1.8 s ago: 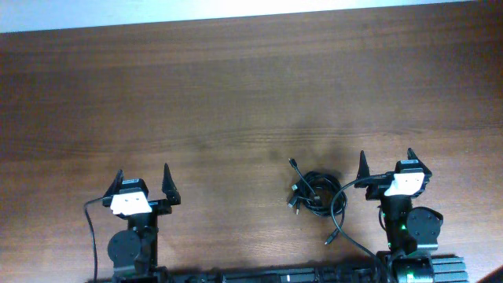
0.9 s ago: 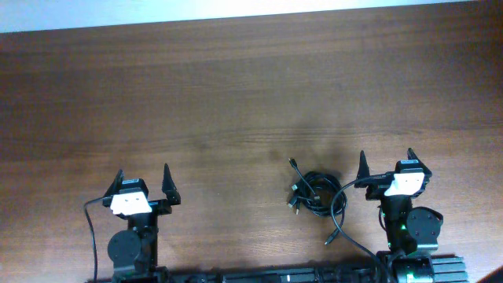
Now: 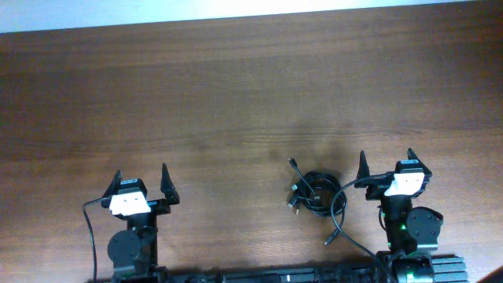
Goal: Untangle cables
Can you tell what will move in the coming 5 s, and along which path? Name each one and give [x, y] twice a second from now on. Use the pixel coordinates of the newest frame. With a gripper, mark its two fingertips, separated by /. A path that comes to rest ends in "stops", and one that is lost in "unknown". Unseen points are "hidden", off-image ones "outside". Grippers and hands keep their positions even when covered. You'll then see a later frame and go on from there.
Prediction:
robot's left gripper: [121, 171]/[163, 164] [121, 171]/[164, 164] [125, 173]/[167, 168] [113, 161]/[159, 156] [125, 142]/[172, 147] [155, 131]/[197, 143] [164, 122]/[205, 137] stops
robot's right gripper: [362, 152]/[405, 149] [362, 152]/[405, 149] [362, 152]/[405, 149] [362, 152]/[405, 149] [363, 152]/[406, 150] [364, 152]/[407, 150] [347, 157]/[385, 149] [352, 159]/[392, 150] [344, 154]/[380, 153] [329, 171]/[360, 172] [329, 174]/[363, 177]

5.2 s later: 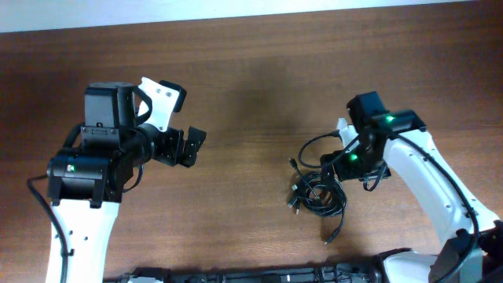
black cable bundle: [319, 196] [319, 196] [319, 194] [315, 186] [304, 166] [298, 154] [297, 153] [297, 153] [303, 157] [303, 157] [292, 103]
robot's left gripper: [164, 120]/[205, 135] [164, 121]/[205, 136] [164, 121]/[205, 136] [164, 121]/[205, 136] [164, 120]/[205, 135] [168, 121]/[208, 136] [169, 120]/[209, 135] [169, 118]/[209, 134] [169, 119]/[209, 134] [169, 119]/[209, 133] [183, 120]/[221, 131]
robot's right gripper: [323, 181]/[359, 176] [320, 182]/[355, 171] [320, 195]/[352, 184] [312, 177]/[340, 168] [301, 153]/[328, 147] [287, 106]/[315, 100] [298, 140]/[331, 132] [303, 155]/[335, 144] [311, 158]/[327, 153] [314, 157]/[315, 157] [304, 99]/[305, 99]

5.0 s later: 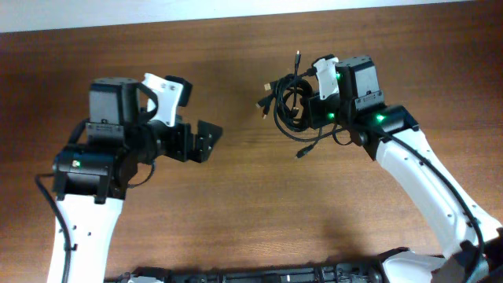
black cable bundle: [292, 103] [278, 111] [272, 118] [272, 120] [271, 121] [272, 114] [275, 97] [275, 92] stops
robot's left gripper: [183, 120]/[221, 131] [212, 117]/[249, 136] [209, 113]/[247, 131] [214, 104]/[252, 117] [219, 103]/[256, 115] [221, 109]/[257, 120] [223, 106]/[259, 116] [237, 102]/[273, 109] [247, 100]/[270, 102] [252, 94]/[268, 95] [258, 86]/[267, 87]
robot's right gripper: [304, 99]/[305, 99] [281, 105]/[281, 104] [278, 108]/[278, 108] [276, 110]/[276, 110] [274, 111]/[275, 111] [284, 98]/[284, 98] [288, 88]/[288, 88] [281, 91]/[281, 91] [282, 92]/[282, 92] stops

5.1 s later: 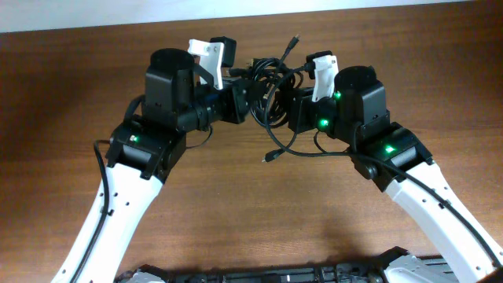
black cable bundle: [273, 92] [263, 102] [247, 108] [254, 113] [266, 119] [273, 119] [279, 122] [284, 121] [277, 115] [268, 109] [265, 105]
robot's left gripper: [261, 86]/[263, 86] [259, 92]/[260, 93] [240, 98]/[242, 99] [263, 110]/[264, 113] [271, 117]/[271, 119] [274, 108]/[275, 110] [283, 116]/[283, 118] [278, 108]/[280, 109] [273, 100]/[274, 100] [242, 81]/[243, 82] [260, 92]/[262, 93]
robot's right gripper: [279, 95]/[279, 95] [270, 104]/[292, 98] [294, 113]/[318, 103] [296, 121]/[320, 108] [295, 128]/[313, 114] [297, 124]/[310, 114] [297, 124]/[309, 114] [301, 119]/[302, 119] [299, 118]/[300, 117] [294, 126]/[311, 112] [293, 124]/[309, 111]

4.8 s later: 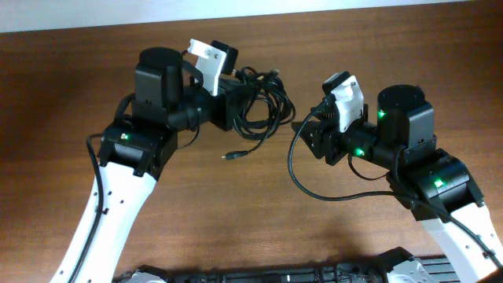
black cable bundle: [263, 105] [268, 104] [276, 107] [282, 112] [283, 116] [283, 116] [277, 112] [266, 105] [260, 102] [276, 117] [277, 117]
robot's left gripper: [253, 88]/[254, 89] [265, 90]/[266, 91] [267, 88]/[269, 89] [276, 93]/[277, 94] [278, 108]/[280, 109] [279, 106]/[281, 107] [263, 92]/[265, 92] [247, 85]/[249, 84] [246, 86]/[248, 86] [271, 103]/[272, 104] [273, 105]/[274, 107]
robot's right gripper: [294, 125]/[310, 112] [291, 125]/[306, 112] [291, 125]/[306, 112] [295, 125]/[310, 112] [296, 126]/[311, 114] [306, 118]/[306, 118] [305, 117]/[306, 117] [305, 117]/[306, 117] [296, 124]/[316, 109] [301, 122]/[323, 109] [306, 120]/[329, 110]

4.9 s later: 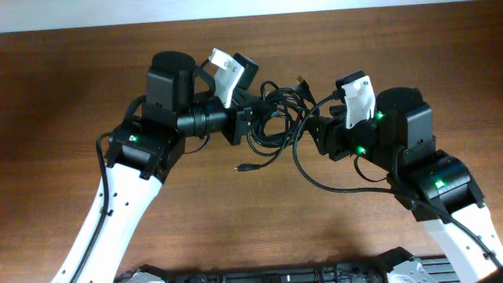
black cable bundle: [278, 118] [273, 113] [272, 117] [272, 120] [271, 121] [270, 114] [279, 115] [293, 117] [307, 119] [310, 119] [305, 121]
robot's left gripper: [273, 105]/[274, 107] [265, 99]/[266, 100] [271, 104]/[272, 105] [278, 123]/[279, 124] [266, 106]/[267, 107] [264, 102]/[265, 104] [280, 115]/[281, 118] [298, 121]/[299, 130] [281, 90]/[299, 137] [246, 78]/[282, 108] [259, 84]/[291, 118]
robot's right gripper: [306, 120]/[329, 110] [309, 119]/[332, 109] [309, 118]/[332, 109] [317, 116]/[341, 112] [326, 112]/[352, 111] [303, 120]/[334, 107] [287, 138]/[313, 112] [294, 131]/[295, 130] [309, 119]/[310, 118] stops

